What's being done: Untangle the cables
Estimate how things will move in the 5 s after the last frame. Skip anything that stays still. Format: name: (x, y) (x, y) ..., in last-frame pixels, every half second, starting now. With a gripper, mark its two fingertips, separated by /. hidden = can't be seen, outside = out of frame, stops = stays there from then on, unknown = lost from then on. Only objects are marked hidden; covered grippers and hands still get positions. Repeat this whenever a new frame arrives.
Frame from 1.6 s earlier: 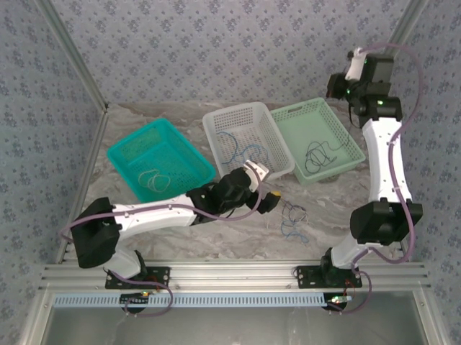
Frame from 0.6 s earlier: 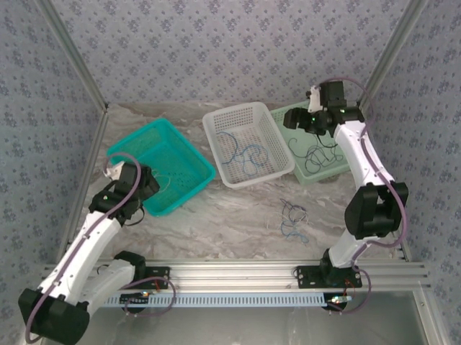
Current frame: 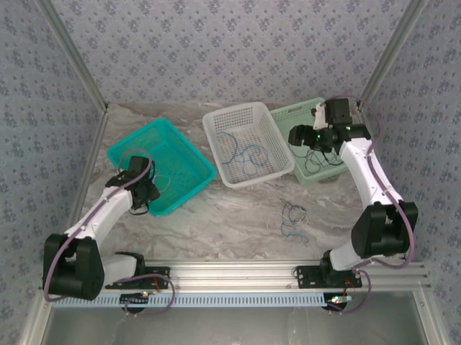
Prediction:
teal plastic basket: (161, 166) (171, 160) (181, 153) stops
black cable: (293, 213) (293, 213) (293, 213) (293, 213) (293, 213) (293, 213) (285, 202) (277, 195) (272, 197) (280, 189) (305, 160)
white cable: (288, 218) (288, 218) (288, 218) (288, 218) (288, 218) (288, 218) (283, 218) (278, 218) stops
robot's left gripper: (141, 200)/(151, 194) (147, 178)/(151, 177) (147, 174)/(151, 173) (136, 179)/(153, 177) (136, 166)/(160, 162) (146, 166)/(170, 162) (172, 159)/(195, 161) (225, 165)/(243, 176) (255, 159)/(270, 171) (262, 155)/(278, 166) (236, 155)/(259, 165)
robot's right gripper: (292, 138)/(311, 143) (296, 173)/(316, 177) (304, 176)/(323, 181) (290, 201)/(305, 202) (282, 207)/(295, 205) (286, 206)/(286, 206) (286, 187)/(286, 187) (280, 180)/(281, 180) (278, 182)/(278, 182) (283, 179)/(284, 179) (319, 140)/(319, 140)

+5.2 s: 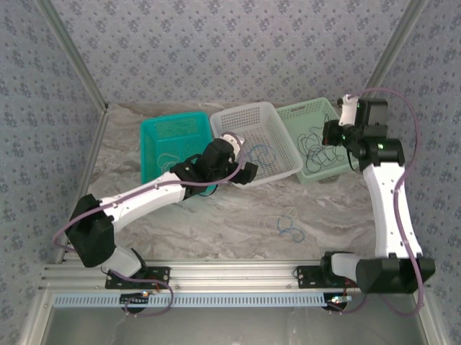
blue cable: (290, 229) (290, 229) (290, 229) (290, 229) (290, 229) (290, 229) (288, 227) (274, 209) (273, 190) (271, 183) (272, 181)
white cable: (278, 218) (278, 218) (278, 218) (278, 218) (278, 218) (278, 218) (278, 218) (269, 219) (266, 212) stops
robot's left gripper: (230, 157)/(253, 166) (219, 159)/(244, 168) (216, 159)/(240, 167) (216, 159)/(241, 167) (214, 159)/(239, 166) (213, 160)/(237, 168) (213, 160)/(237, 167) (223, 160)/(245, 169) (230, 161)/(251, 171) (245, 174)/(260, 184) (259, 176)/(273, 187)
robot's right gripper: (327, 128)/(327, 128) (314, 129)/(334, 132) (298, 174)/(316, 177) (281, 218)/(294, 218) (282, 235)/(296, 235) (287, 235)/(293, 234) (285, 229)/(286, 229) (274, 211)/(274, 211) (278, 192)/(278, 192) (277, 181)/(277, 181) (276, 179)/(277, 179)

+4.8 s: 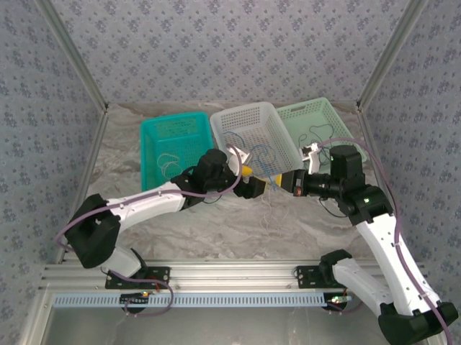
blue cable: (272, 180) (274, 182) (276, 183) (277, 180) (277, 172) (276, 169) (278, 171) (273, 169) (268, 171) (266, 177) (265, 178)
robot's left gripper: (252, 172)/(267, 183) (264, 174)/(276, 184) (260, 173)/(263, 175) (255, 168)/(268, 177) (260, 168)/(273, 178) (268, 165)/(279, 174) (272, 163)/(272, 163) (261, 151)/(261, 151) (256, 147)/(256, 147) (260, 155)/(260, 156) (260, 153)/(260, 154)
robot's right gripper: (277, 179)/(277, 179) (275, 179)/(275, 179) (281, 187)/(281, 187) (283, 182)/(283, 182) (282, 176)/(283, 176) (280, 176)/(280, 176) (286, 177)/(286, 177) (290, 188)/(291, 188) (292, 185)/(309, 191) (281, 179)/(292, 183) (275, 185)/(282, 189)

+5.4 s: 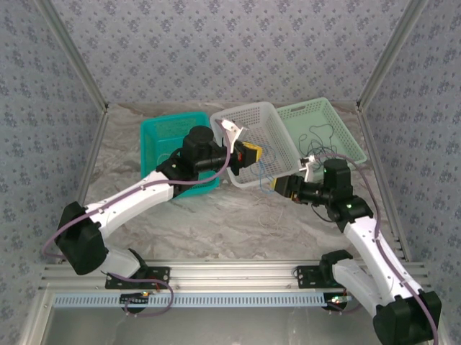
blue cable: (265, 176) (263, 175) (260, 166) (257, 148) (256, 155) stops
white cable: (269, 212) (269, 212) (269, 212) (269, 212) (269, 212) (269, 212) (269, 212) (273, 206) (276, 200) (276, 195) (273, 193)
robot's left gripper: (261, 150)/(261, 151) (248, 137)/(248, 137) (230, 121)/(231, 121) (236, 103)/(236, 103) (232, 113)/(252, 115) (226, 117)/(247, 122) (226, 154)/(247, 162) (221, 157)/(243, 164) (225, 159)/(246, 168) (247, 170)/(262, 182) (271, 167)/(284, 179)
robot's right gripper: (270, 185)/(276, 188) (275, 199)/(275, 199) (280, 199)/(280, 199) (280, 165)/(280, 165) (272, 152)/(285, 154) (275, 171)/(290, 172) (279, 217)/(293, 219) (280, 210)/(281, 210) (286, 196)/(287, 196) (285, 187)/(286, 187) (279, 186)/(280, 186)

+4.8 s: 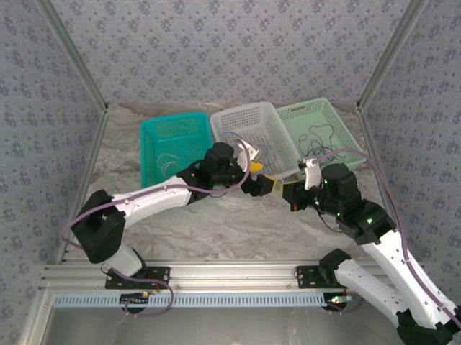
white cable: (273, 193) (272, 193) (267, 198) (261, 196) (261, 193) (263, 193) (266, 193) (261, 187) (298, 195) (287, 195) (292, 190)
robot's left gripper: (262, 168)/(276, 181) (271, 174)/(281, 181) (267, 182)/(277, 188) (262, 181)/(263, 182) (256, 175)/(257, 175) (233, 169)/(256, 181) (218, 174)/(243, 185) (191, 170)/(219, 176) (172, 171)/(201, 174) (200, 174)/(224, 183) (238, 206)/(255, 219)
robot's right gripper: (281, 187)/(282, 187) (282, 182)/(282, 182) (296, 181)/(297, 181) (298, 186)/(299, 186) (298, 188)/(298, 187) (297, 187)/(298, 187) (302, 180)/(302, 180) (305, 179)/(306, 179) (309, 178)/(309, 177) (305, 175)/(305, 175) (308, 171)/(309, 171)

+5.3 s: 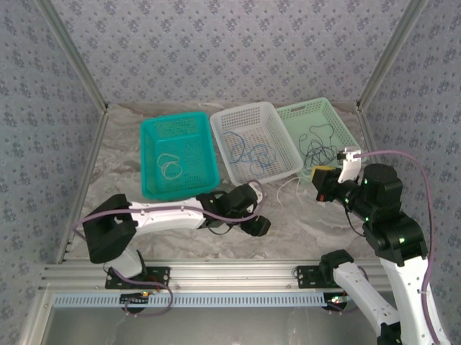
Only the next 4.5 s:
white cable: (295, 188) (297, 188) (298, 188) (303, 188) (252, 183) (208, 177) (185, 162) (159, 151) (124, 142) (103, 134)
robot's left gripper: (251, 216)/(266, 226) (254, 230)/(266, 237) (252, 227)/(253, 227) (230, 199)/(231, 199) (195, 176)/(195, 176) (168, 158)/(168, 158) (137, 142)/(137, 142) (109, 135)/(110, 135) (75, 130)/(76, 130) (99, 125)/(100, 125)
robot's right gripper: (313, 169)/(313, 169) (317, 167)/(317, 167) (319, 168)/(319, 168) (324, 171)/(324, 171) (322, 181)/(323, 181) (316, 194)/(316, 195) (316, 195)/(316, 195) (318, 192)/(318, 192) (321, 192)/(322, 192) (308, 186)/(308, 186)

